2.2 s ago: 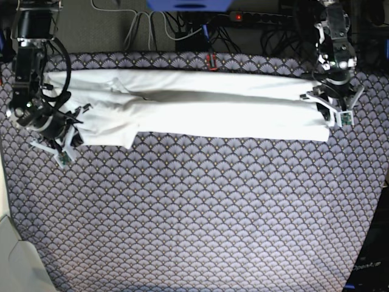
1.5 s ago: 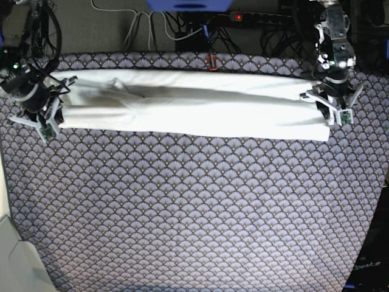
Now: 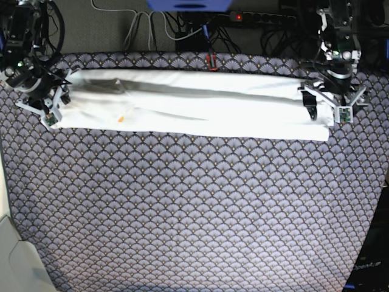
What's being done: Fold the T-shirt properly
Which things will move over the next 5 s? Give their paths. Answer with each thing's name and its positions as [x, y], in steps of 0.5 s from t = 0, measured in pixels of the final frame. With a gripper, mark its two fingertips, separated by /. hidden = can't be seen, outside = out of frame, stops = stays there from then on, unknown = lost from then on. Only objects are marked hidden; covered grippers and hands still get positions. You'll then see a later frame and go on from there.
white T-shirt: [191, 104] [191, 104] [185, 104] [180, 104] [174, 105] [159, 105] [155, 104] [152, 103] stops
robot's left gripper: [343, 119]/[313, 119] [338, 110]/[310, 114] [336, 108]/[310, 113] [321, 113]/[319, 114] [281, 129]/[277, 128] [211, 120]/[208, 119] [189, 116]/[185, 114] [168, 110]/[165, 108] [168, 113]/[154, 106] [201, 135]/[184, 129] [261, 124]/[253, 123]
robot's right gripper: [68, 100]/[60, 105] [69, 100]/[60, 105] [68, 100]/[59, 105] [68, 100]/[59, 105] [68, 100]/[60, 105] [68, 100]/[59, 105] [68, 99]/[60, 105] [68, 99]/[60, 104] [69, 98]/[60, 104] [66, 100]/[57, 105] [57, 102]/[47, 107]

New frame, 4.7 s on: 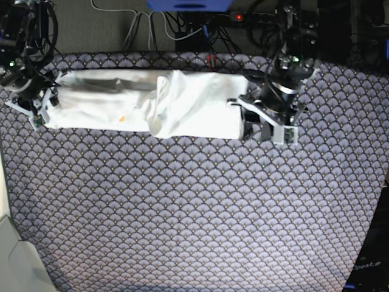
white T-shirt: [150, 103] [149, 103] [149, 103] [149, 103] [149, 103] [149, 103] [146, 103] [147, 104] [167, 104] [177, 106] [186, 107]
robot's left gripper: [256, 139]/[238, 138] [259, 122]/[252, 121] [266, 121]/[259, 120] [266, 121]/[259, 120] [267, 121]/[259, 120] [270, 120]/[263, 119] [270, 118]/[263, 117] [290, 115]/[282, 114] [316, 100]/[309, 101] [324, 89]/[317, 89] [324, 88]/[317, 89]
robot's right gripper: [57, 102]/[48, 107] [56, 102]/[44, 107] [51, 103]/[33, 108] [60, 97]/[41, 101] [63, 101]/[44, 104] [63, 101]/[46, 103] [57, 104]/[55, 104] [55, 114]/[52, 114] [101, 111]/[98, 112] [144, 113]/[141, 115] [191, 110]/[188, 112]

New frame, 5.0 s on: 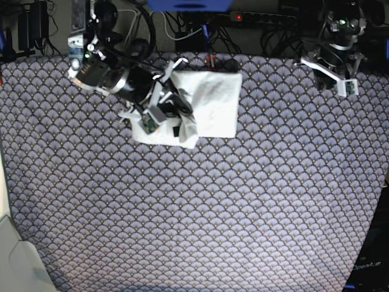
robot's left gripper: [324, 88]/[317, 89] [324, 84]/[317, 85] [325, 85]/[318, 86] [325, 86]/[318, 86] [324, 85]/[317, 85] [323, 81]/[316, 81] [323, 76]/[316, 77] [322, 74]/[315, 75] [322, 74]/[315, 75] [322, 74]/[315, 75] [313, 93]/[306, 94]
robot's right gripper: [191, 110]/[188, 112] [223, 108]/[221, 110] [229, 105]/[218, 117] [234, 108]/[220, 128] [209, 104]/[207, 107] [226, 102]/[224, 103] [244, 93]/[242, 95] [241, 99]/[240, 101] [237, 118]/[235, 120] [229, 122]/[228, 124] [180, 123]/[179, 125]

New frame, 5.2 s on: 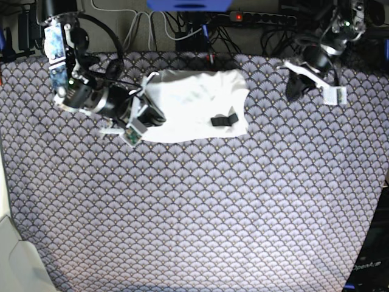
robot's left gripper: [285, 99]/[285, 99] [245, 109]/[245, 109] [252, 100]/[252, 100] [248, 104]/[248, 104] [253, 102]/[253, 102] [293, 88]/[293, 88] [317, 74]/[317, 74] [331, 78]/[331, 78] [318, 70]/[318, 69] [309, 38]/[309, 38] outside
robot's right gripper: [164, 120]/[162, 121] [158, 112]/[157, 113] [162, 108]/[160, 110] [159, 96]/[157, 97] [159, 110]/[157, 112] [213, 114]/[212, 116] [221, 122]/[220, 124] [213, 117]/[211, 120] [146, 64]/[145, 64] [123, 11]/[122, 12] outside

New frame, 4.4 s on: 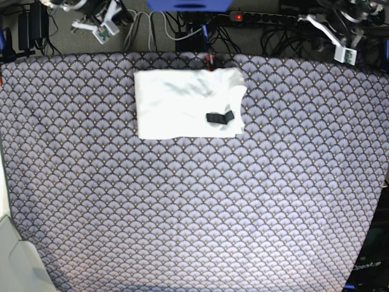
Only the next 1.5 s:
robot's left gripper: [312, 48]/[312, 48] outside outside [278, 14]/[277, 14]
robot's right gripper: [131, 20]/[130, 21] outside [125, 0]/[124, 0] [109, 7]/[108, 7]

